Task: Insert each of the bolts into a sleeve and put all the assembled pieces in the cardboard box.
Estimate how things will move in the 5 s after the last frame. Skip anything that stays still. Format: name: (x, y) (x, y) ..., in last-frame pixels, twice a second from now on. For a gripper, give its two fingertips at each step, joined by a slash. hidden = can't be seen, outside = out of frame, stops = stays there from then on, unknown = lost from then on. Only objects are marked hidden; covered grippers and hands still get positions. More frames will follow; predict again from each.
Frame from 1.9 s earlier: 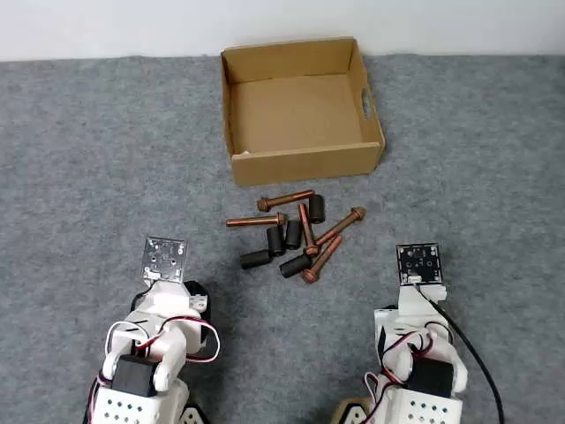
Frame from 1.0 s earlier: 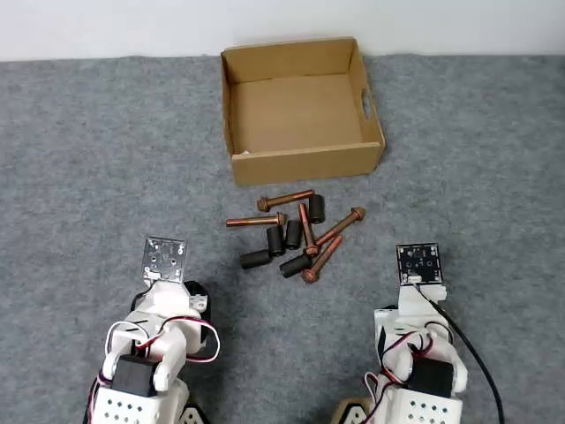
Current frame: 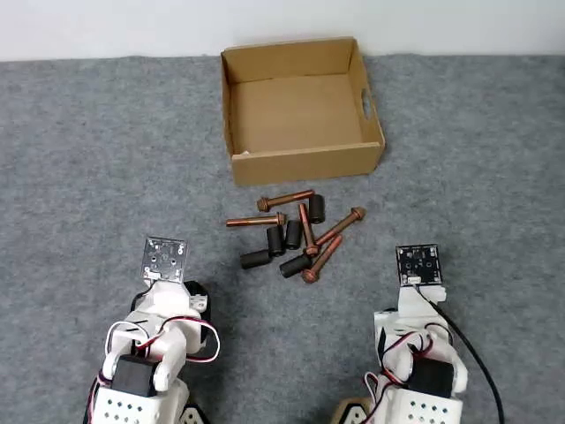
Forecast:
black sleeve: (317, 208) (317, 208) (317, 208) (317, 208) (317, 208) (319, 209) (320, 213) hidden hidden hidden (437, 290)
left gripper: (189, 285)/(196, 285) (189, 285)/(196, 285) (189, 285)/(196, 285) (189, 285)/(196, 285) (189, 285)/(196, 285) (189, 285)/(196, 285) (189, 285)/(196, 285) (189, 285)/(196, 285) (189, 285)/(196, 285) (188, 283)/(195, 284) (181, 267)/(189, 267)
right gripper: (391, 310)/(399, 310) (375, 281)/(385, 280) (356, 246)/(371, 244) (332, 213)/(354, 210) (311, 209)/(337, 204) (311, 213)/(335, 208) (311, 216)/(331, 212) (326, 208)/(344, 205) (383, 236)/(402, 236) (420, 270)/(441, 274) (423, 285)/(447, 291)

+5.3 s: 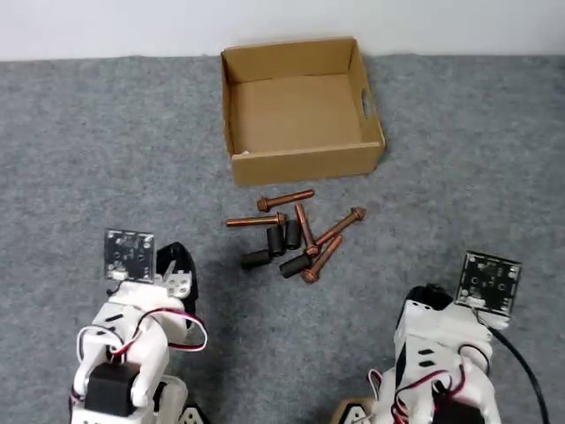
black sleeve: (433, 295) (433, 295) (433, 295) (433, 295) (433, 295) (433, 296) (433, 296) (428, 295) (420, 293) stops
left gripper: (172, 246)/(180, 246) (230, 253)/(239, 257) (282, 238)/(296, 249) (311, 226)/(327, 240) (324, 221)/(340, 234) (331, 217)/(345, 229) (339, 209)/(351, 219) (342, 199)/(353, 208) (331, 208)/(346, 220) (331, 212)/(346, 224) (331, 216)/(345, 227)
right gripper: (420, 290)/(444, 296) (420, 290)/(444, 296) (420, 290)/(444, 296) (420, 290)/(444, 296) (420, 290)/(444, 296) (420, 290)/(443, 297) (419, 291)/(443, 297) (414, 290)/(439, 296) (407, 290)/(432, 294) stops

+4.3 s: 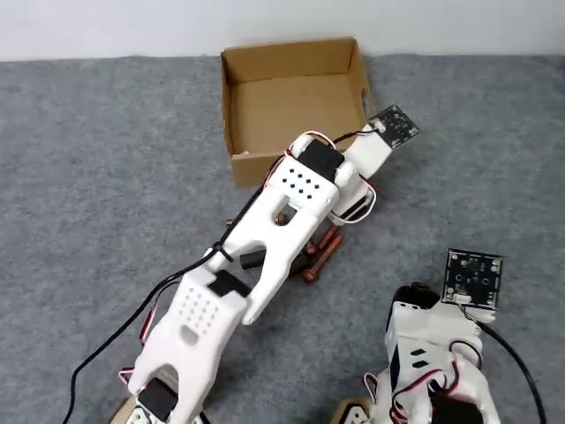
black sleeve: (420, 293) (420, 293) (420, 293) (420, 293) (420, 293) (420, 293) (408, 291) (372, 286) (324, 281) (291, 276) (279, 275)
copper bolt: (339, 223) (339, 223) (339, 223) hidden hidden hidden hidden (289, 226) (238, 225) (223, 226) (232, 229)
left gripper: (331, 210)/(346, 223) (331, 214)/(346, 226) (331, 218)/(345, 229) (341, 215)/(350, 222) (355, 195)/(364, 202) (333, 208)/(343, 216) (308, 224)/(318, 230) (274, 235)/(285, 240) (229, 222)/(242, 225) (216, 222)/(229, 225) (224, 222)/(237, 225)
right gripper: (407, 290)/(432, 294) (407, 290)/(432, 294) (407, 290)/(432, 294) (407, 290)/(432, 294) (407, 290)/(432, 294) (407, 290)/(432, 294) (394, 289)/(419, 291) (359, 286)/(383, 284) (311, 284)/(335, 275) (280, 282)/(300, 269) (266, 279)/(288, 265)

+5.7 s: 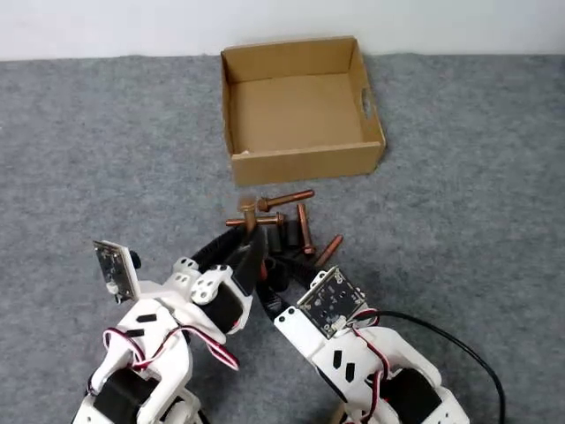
black sleeve: (274, 275) (271, 278) (268, 280) (273, 278) (273, 278) (271, 279) (297, 261) (322, 242) (342, 167) (331, 108) (322, 115)
copper bolt: (254, 237) (252, 232) (250, 228) (260, 231) (256, 251) (262, 270) (294, 253) (325, 236) (343, 160) (331, 103) (322, 109)
left gripper: (245, 228)/(259, 231) (242, 222)/(256, 225) (240, 217)/(253, 219) (249, 224)/(263, 228) (248, 247)/(262, 252) (250, 266)/(267, 273) (210, 255)/(222, 260) (170, 245)/(177, 246) (165, 251)/(172, 252) (166, 259)/(174, 260) (167, 261)/(175, 261)
right gripper: (260, 278)/(283, 264) (258, 282)/(281, 266) (255, 285)/(278, 268) (260, 284)/(282, 267) (260, 284)/(282, 267) (260, 284)/(281, 268) (286, 263)/(310, 247) (313, 241)/(339, 226) (329, 165)/(355, 161) (318, 107)/(342, 105) (311, 115)/(334, 111)

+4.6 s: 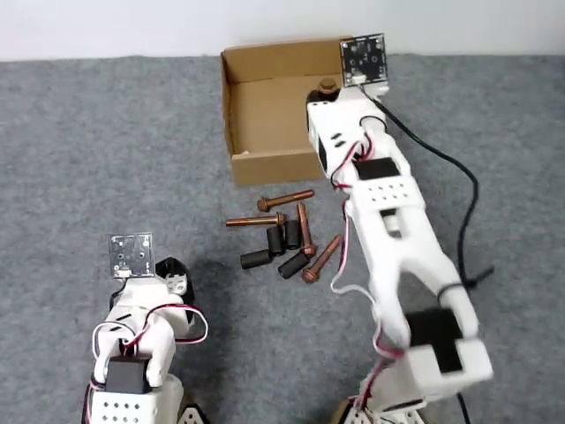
black sleeve: (328, 98) (321, 119) (316, 135) hidden hidden hidden (328, 139) stops
copper bolt: (328, 93) (320, 113) (314, 130) hidden (327, 133) stops
right gripper: (315, 96)/(338, 95) (310, 120)/(333, 116) (306, 144)/(331, 138) (305, 176)/(333, 169) (283, 223)/(308, 216) (282, 233)/(305, 226) (280, 240)/(302, 233) (277, 242)/(298, 236) (313, 244)/(332, 238) (343, 248)/(363, 244) (357, 265)/(380, 265)

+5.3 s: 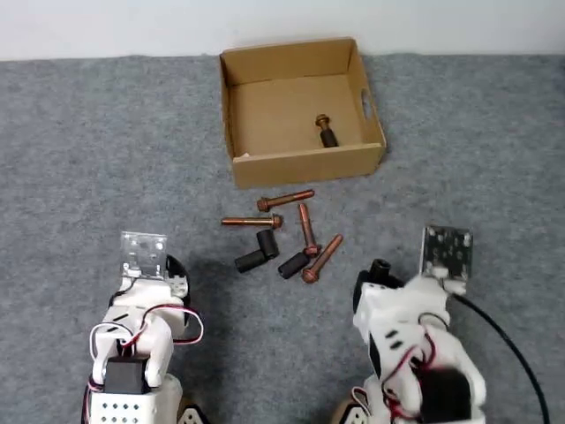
black sleeve: (379, 273) (387, 270) (387, 271) (387, 271) (387, 271) (387, 271) (387, 271) (388, 271) (395, 270) stops
black sleeve: (267, 244) (267, 244) (267, 244) (267, 244) (267, 244) (267, 245) (270, 244) (272, 242) (275, 239) (285, 243) (283, 248)
left gripper: (163, 258)/(171, 259) (173, 236)/(182, 239) (203, 228)/(213, 238) (222, 210)/(229, 227) (242, 209)/(244, 227) (256, 212)/(256, 231) (256, 216)/(255, 234) (253, 219)/(252, 236) (256, 220)/(255, 234) (269, 222)/(268, 234) (271, 223)/(270, 234)
right gripper: (365, 275)/(390, 278) (372, 271)/(397, 276) (372, 271)/(396, 276) (372, 271)/(396, 276) (372, 271)/(396, 276) (372, 271)/(396, 276) (372, 271)/(396, 276) (373, 271)/(398, 276) (380, 270)/(404, 276) stops

